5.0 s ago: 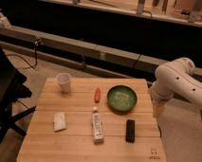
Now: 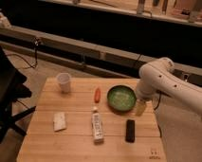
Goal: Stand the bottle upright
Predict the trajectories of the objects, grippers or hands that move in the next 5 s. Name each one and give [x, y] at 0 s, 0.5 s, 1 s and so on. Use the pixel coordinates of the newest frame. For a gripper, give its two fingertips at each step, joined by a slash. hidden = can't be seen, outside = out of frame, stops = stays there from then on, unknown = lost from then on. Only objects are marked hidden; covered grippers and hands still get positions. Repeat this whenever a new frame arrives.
robot's right gripper: [136, 115]/[135, 94] [132, 115]/[131, 94] [125, 114]/[127, 94] [119, 114]/[122, 95] [113, 113]/[119, 95] [108, 113]/[116, 95] [106, 113]/[115, 96] [102, 112]/[113, 97] [100, 113]/[112, 98] [99, 113]/[110, 99] [97, 114]/[110, 101]

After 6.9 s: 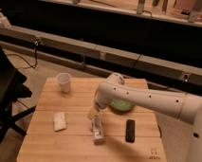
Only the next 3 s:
clear plastic bottle with white cap: [98, 127] [98, 127] [99, 127] [101, 127] [102, 127] [103, 127] [105, 127]
robot's right gripper: [91, 117]/[103, 103] [89, 117]/[102, 103] [87, 115]/[101, 103] [88, 113]/[101, 104] [94, 112]/[98, 109] [96, 111]/[97, 110] [96, 109]/[97, 108]

